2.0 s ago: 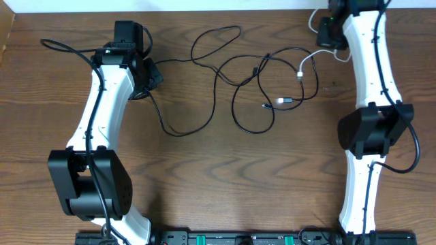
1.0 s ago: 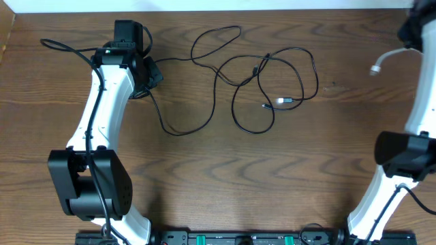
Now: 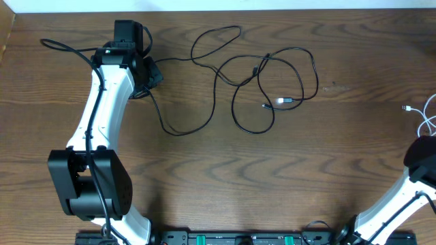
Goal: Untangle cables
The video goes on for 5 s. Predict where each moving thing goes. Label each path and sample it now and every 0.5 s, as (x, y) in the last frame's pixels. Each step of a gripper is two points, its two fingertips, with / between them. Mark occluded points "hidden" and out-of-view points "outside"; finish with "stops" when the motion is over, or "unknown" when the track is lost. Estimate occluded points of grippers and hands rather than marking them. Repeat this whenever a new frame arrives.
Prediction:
long black cable: (213, 76) (211, 73) (200, 67) (191, 76) (194, 79) stops
robot's left gripper: (146, 83)/(147, 82) (151, 72)/(153, 71) (112, 4)/(113, 3) (123, 39)/(125, 38) (133, 53)/(134, 53) (133, 54)/(134, 53) (133, 55)/(134, 54) stops
robot's right gripper: (431, 47)/outside (328, 28)/(358, 30) (293, 37)/(320, 36) (276, 57)/(297, 56) (263, 71)/(283, 70) (239, 81)/(255, 84) (232, 87)/(247, 90) (227, 89)/(243, 92) (224, 88)/(241, 89) (221, 90)/(236, 86) (217, 93)/(232, 89)

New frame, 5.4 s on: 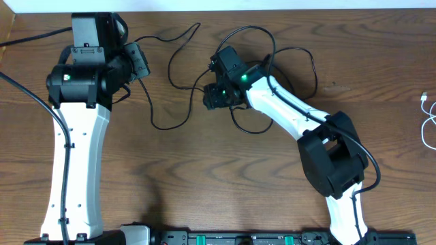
short black cable with silver plug: (272, 88) (272, 88) (276, 86) (279, 84) stops
robot's right gripper: (205, 102)/(221, 100) (206, 110)/(221, 110) (224, 91)/(239, 94) (233, 81)/(248, 84) (224, 88)/(240, 77) (229, 98)/(236, 89) (240, 89)/(240, 89) (227, 99)/(227, 99) (215, 57)/(217, 57) (231, 58)/(256, 52) (269, 72)/(281, 66)

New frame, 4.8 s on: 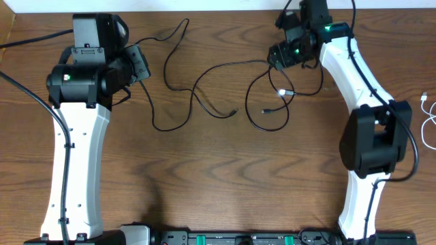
long black cable: (191, 81) (191, 80) (191, 80) (191, 80) (197, 77) (196, 74) (195, 79) (202, 93) (195, 104) stops
short black cable with silver plug: (282, 86) (282, 86) (282, 86) (282, 86) (282, 85) (285, 82) (290, 78) stops
robot's left gripper: (135, 63)/(136, 62) (135, 63)/(136, 62) (135, 63)/(136, 62) (135, 63)/(136, 62) (135, 63)/(136, 62) (135, 63)/(136, 62) (138, 69)/(139, 68) (174, 105)/(201, 94) (114, 80)/(143, 62) (91, 91)/(118, 69) (93, 96)/(120, 74)
robot's right gripper: (269, 62)/(288, 53) (271, 77)/(280, 72) (270, 70)/(286, 61) (277, 73)/(288, 68) (284, 68)/(284, 68) (297, 24)/(297, 24) (242, 49)/(242, 49) (238, 55)/(238, 54) (202, 76)/(222, 65) (173, 87)/(194, 81) (167, 85)/(184, 83)

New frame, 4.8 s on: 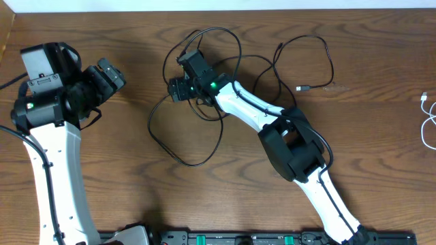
white cable: (430, 120) (430, 120) (430, 120) hidden (430, 122) (429, 129) (429, 133) hidden (429, 133) hidden (429, 133)
long black cable: (193, 102) (193, 102) (214, 93) (271, 56) (360, 70) (372, 78) (373, 78) (373, 78) (374, 79) (380, 86) (401, 93)
robot's right gripper: (169, 89)/(188, 85) (171, 85)/(181, 85) (199, 72)/(199, 72) outside outside (435, 79)/outside (370, 53)/(400, 59) (296, 60)/(315, 56) (302, 68)/(303, 68) (346, 32)/(346, 32) outside

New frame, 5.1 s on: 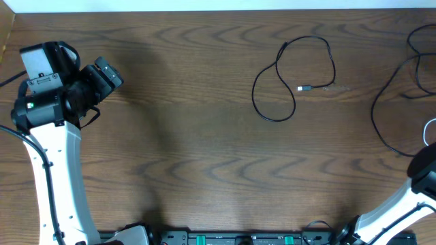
short black cable with silver plug: (290, 77) (290, 77) (290, 77) (290, 77) (290, 77) (291, 78) (296, 83) (310, 74) (341, 41) (387, 67) (421, 90)
robot's right gripper: outside outside (323, 28)/(350, 30) (253, 48)/(276, 45) (262, 61)/(281, 62) (268, 66)/(280, 68) (273, 80)/(273, 80) (269, 77)/(269, 77) (391, 25)/(391, 25) outside outside

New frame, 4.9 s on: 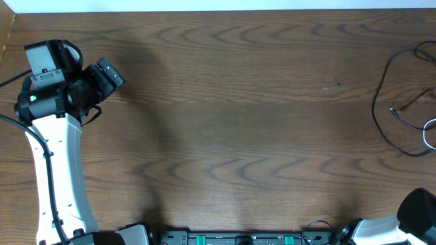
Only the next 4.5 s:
short black cable with silver plug: (424, 88) (410, 97) (396, 106) (386, 113) (386, 113) (386, 113) (386, 113) (387, 113) (390, 102) (387, 105)
robot's right gripper: outside outside outside (360, 54)/(396, 48) (318, 84)/(351, 83) (306, 124)/(326, 129) (303, 146)/(314, 151) (306, 149)/(306, 149) (330, 114)/(330, 114) outside

